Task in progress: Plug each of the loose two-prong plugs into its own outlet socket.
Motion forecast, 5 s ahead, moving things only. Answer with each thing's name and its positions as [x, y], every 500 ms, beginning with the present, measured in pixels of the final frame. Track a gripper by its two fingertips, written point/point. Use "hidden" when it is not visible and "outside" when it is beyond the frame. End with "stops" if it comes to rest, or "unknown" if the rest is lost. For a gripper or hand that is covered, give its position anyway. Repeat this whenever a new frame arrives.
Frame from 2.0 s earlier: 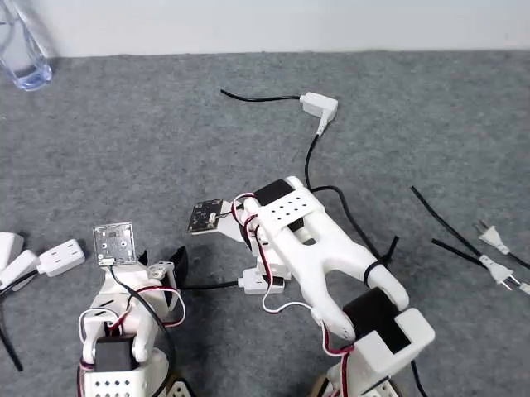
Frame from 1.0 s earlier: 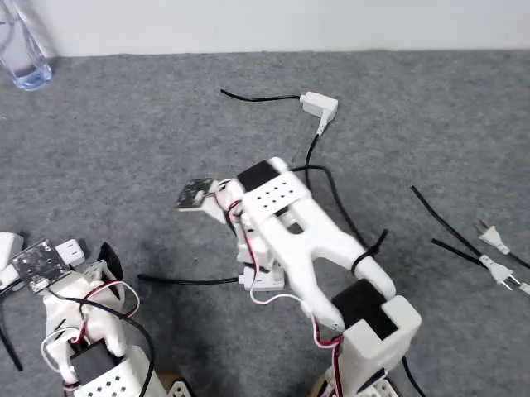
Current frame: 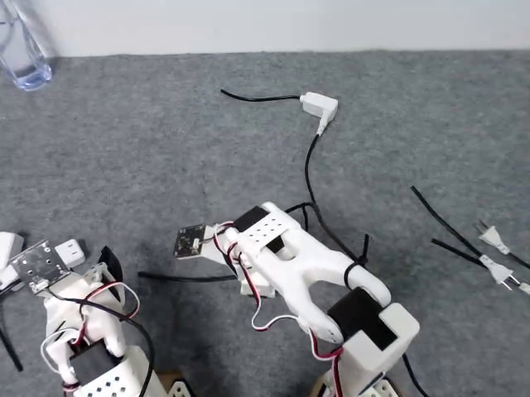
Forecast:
white outlet socket with black cord: [260, 279] [279, 242] [303, 203] [338, 163] [338, 152] [342, 162] [344, 170] stops
white two-prong plug with black cord: [276, 269] [296, 235] [321, 199] [355, 163] [355, 151] [358, 160] [360, 167] stops
left gripper: [74, 265]/[106, 246] [74, 265]/[106, 246] [74, 265]/[106, 246] [74, 265]/[106, 246] [74, 265]/[106, 246] [74, 265]/[106, 246] [74, 265]/[106, 246] [76, 264]/[108, 246] [78, 263]/[111, 246] [93, 267]/[127, 260] [28, 257]/[96, 242]
right gripper: [258, 292]/[256, 266] [274, 255]/[281, 230] [295, 217]/[310, 191] [329, 178]/[345, 152] [329, 165]/[346, 141] [333, 172]/[351, 149] [335, 169]/[359, 150] [334, 194]/[365, 175] [333, 236]/[368, 212] [340, 277]/[378, 246] [341, 282]/[386, 244]

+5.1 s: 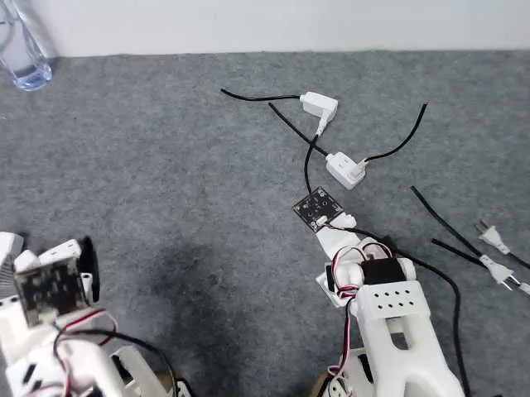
white outlet socket with black cord: [60, 258] [60, 258] [60, 258] [60, 258] [61, 258] [65, 259] [70, 260] [117, 257] [193, 252] [246, 250] [254, 251]
left gripper: [12, 255]/[87, 237] [2, 246]/[14, 212] outside [22, 234]/[38, 271] [52, 242]/[73, 278] [57, 245]/[74, 276] [61, 248]/[76, 275] [110, 245]/[120, 270] [189, 239]/[192, 265] [243, 237]/[244, 263] [250, 235]/[259, 272]
right gripper: [341, 281]/[388, 241] [343, 280]/[385, 242] [343, 279]/[382, 241] [340, 278]/[377, 241] [339, 277]/[375, 240] [339, 278]/[374, 241] [338, 278]/[373, 241] [348, 276]/[388, 242] [366, 272]/[414, 243] [377, 269]/[429, 244] [377, 269]/[429, 244]

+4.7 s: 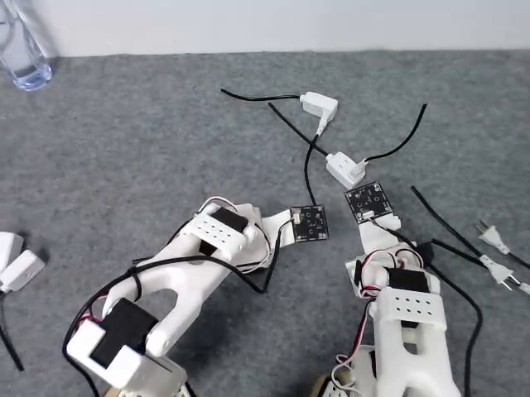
white two-prong plug with black cord: [496, 270] [496, 270] [496, 270] [496, 270] [496, 270] [496, 270] [473, 281] [440, 283] [377, 280] [360, 279] [359, 279]
white two-prong plug with black cord: [524, 289] [524, 289] [524, 289] [524, 289] [524, 289] [524, 289] [519, 304] [516, 316] stops
left gripper: [249, 239]/[252, 265] [251, 232]/[263, 277] [244, 194]/[279, 223] [116, 244]/[151, 242] [122, 263]/[154, 261] [126, 274]/[156, 272] stops
right gripper: [377, 269]/[429, 244] [377, 269]/[429, 244] [393, 256]/[443, 232] [476, 277]/[520, 248] [478, 270]/[512, 247] [482, 264]/[500, 250] [459, 273]/[469, 265] [422, 272]/[431, 266] [379, 256]/[389, 255] [362, 262]/[382, 261] [374, 262]/[388, 249]

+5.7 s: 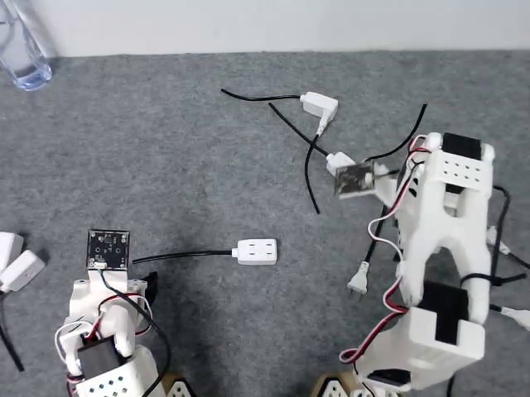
white two-prong plug with black cord: [359, 279] [359, 279] [361, 280] [356, 278] [342, 270] [325, 259] stops
right gripper: [397, 258]/[397, 225] [369, 269]/[352, 238] [373, 267]/[359, 254] [368, 267]/[357, 257] [354, 263]/[345, 255] [340, 261]/[330, 248] [340, 262]/[327, 244] [338, 266]/[321, 245] [335, 266]/[320, 245] [330, 267]/[320, 245] [325, 267]/[319, 246]

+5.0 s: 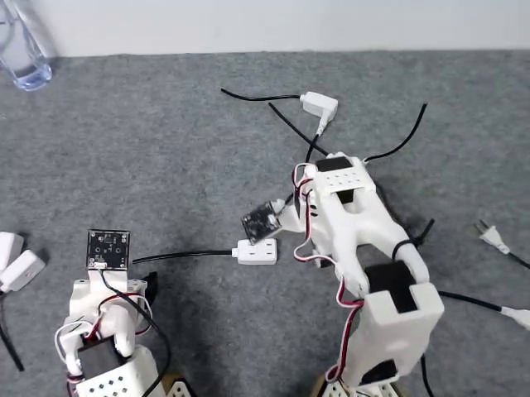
white two-prong plug with black cord: [323, 258] [323, 257] [323, 256] [325, 256] [324, 256] [322, 256] [321, 256] [321, 264] [316, 272] [307, 272] [299, 271]
left gripper: [126, 274]/[156, 272] [126, 274]/[156, 272] [126, 274]/[156, 272] [126, 274]/[156, 272] [126, 274]/[156, 272] [126, 274]/[156, 272] [126, 274]/[156, 272] [141, 253]/[181, 252] [176, 225]/[228, 228] [205, 234]/[254, 244] [233, 242]/[280, 260]
right gripper: [325, 267]/[319, 246] [324, 266]/[320, 249] [324, 265]/[321, 249] [327, 265]/[324, 249] [326, 265]/[324, 249] [325, 265]/[323, 249] [324, 265]/[322, 249] [322, 273]/[322, 256] [316, 281]/[318, 265] [308, 280]/[311, 264] [300, 280]/[303, 264]

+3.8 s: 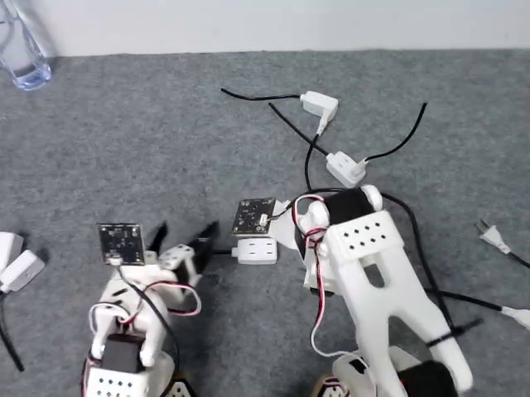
white two-prong plug with black cord: [319, 272] [311, 272] [302, 272] [296, 271] [314, 276] [330, 284] [321, 282] [310, 278] [307, 276] hidden hidden
left gripper: [165, 222]/[218, 222] [193, 230]/[244, 238] [222, 239]/[269, 254] [245, 246]/[290, 266] [246, 246]/[295, 264] [247, 246]/[296, 265] [245, 246]/[292, 264] [242, 246]/[289, 263] [234, 243]/[282, 259] [220, 240]/[268, 252] [200, 235]/[248, 240]
right gripper: [319, 281]/[320, 265] [311, 281]/[313, 264] [303, 280]/[306, 264] [298, 280]/[301, 264] [314, 284]/[319, 268] [329, 292]/[335, 276] [320, 290]/[327, 274] [309, 286]/[316, 270] [306, 285]/[313, 268] [304, 285]/[314, 264] [319, 285]/[333, 257]

